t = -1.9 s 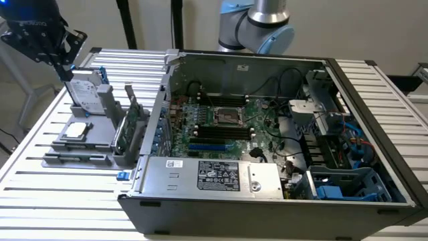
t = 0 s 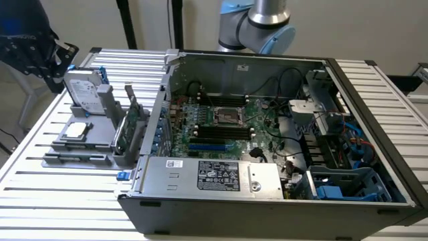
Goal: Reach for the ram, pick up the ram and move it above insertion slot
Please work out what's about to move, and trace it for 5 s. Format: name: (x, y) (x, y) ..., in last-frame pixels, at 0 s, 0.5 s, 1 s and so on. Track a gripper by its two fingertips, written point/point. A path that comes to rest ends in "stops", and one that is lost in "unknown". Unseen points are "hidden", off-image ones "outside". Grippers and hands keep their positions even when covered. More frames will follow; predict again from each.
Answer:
gripper: (61, 90)/(61, 90) (56, 93)/(56, 93) (49, 95)/(49, 95) (47, 97)/(47, 97) stops

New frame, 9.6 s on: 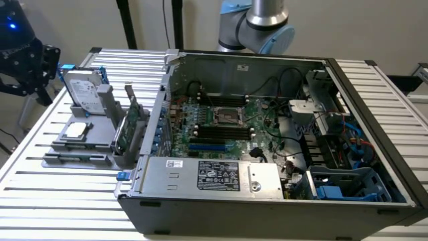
gripper: (47, 104)/(47, 104) (47, 105)/(47, 105) (48, 105)/(48, 106) (49, 106)/(49, 106) (50, 107)/(50, 107) (52, 107)/(52, 107) (53, 107)/(53, 107) (54, 107)/(53, 110) (57, 108)/(51, 118) (58, 114)/(51, 125) (59, 118)/(51, 131)

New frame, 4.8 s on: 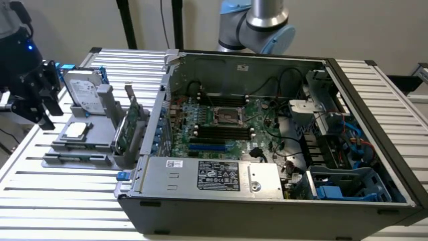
gripper: (59, 116)/(51, 129) (59, 121)/(52, 135) (61, 126)/(53, 140) (62, 130)/(55, 144) (65, 133)/(58, 147) (69, 136)/(62, 149) (73, 138)/(67, 152) (75, 141)/(69, 154) (77, 143)/(71, 156) (79, 145)/(73, 158) (80, 147)/(74, 160)

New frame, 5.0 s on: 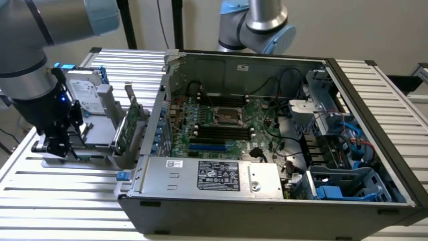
gripper: (80, 147)/(74, 160) (81, 149)/(75, 162) (82, 151)/(76, 164) (84, 152)/(78, 165) (84, 153)/(78, 165) (85, 153)/(79, 166) (84, 156)/(81, 163) (83, 157)/(81, 162) stops

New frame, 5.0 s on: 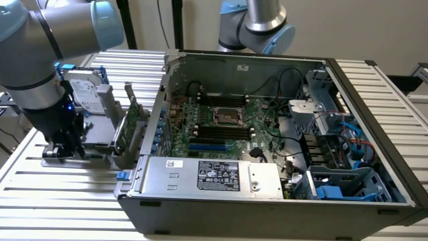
green RAM stick: (74, 157) (71, 152) (68, 146) (65, 140) (62, 134) (59, 127) (62, 119) (65, 111) (74, 106) (84, 102) (90, 99)
gripper: (80, 157)/(80, 159) (78, 154)/(78, 155) (75, 148)/(74, 149) (71, 142)/(71, 143) (71, 135)/(70, 136) (70, 128)/(69, 129) (71, 120)/(70, 121) (75, 112)/(74, 113) (84, 105)/(83, 107) (95, 101)/(94, 102) (106, 98)/(105, 100)

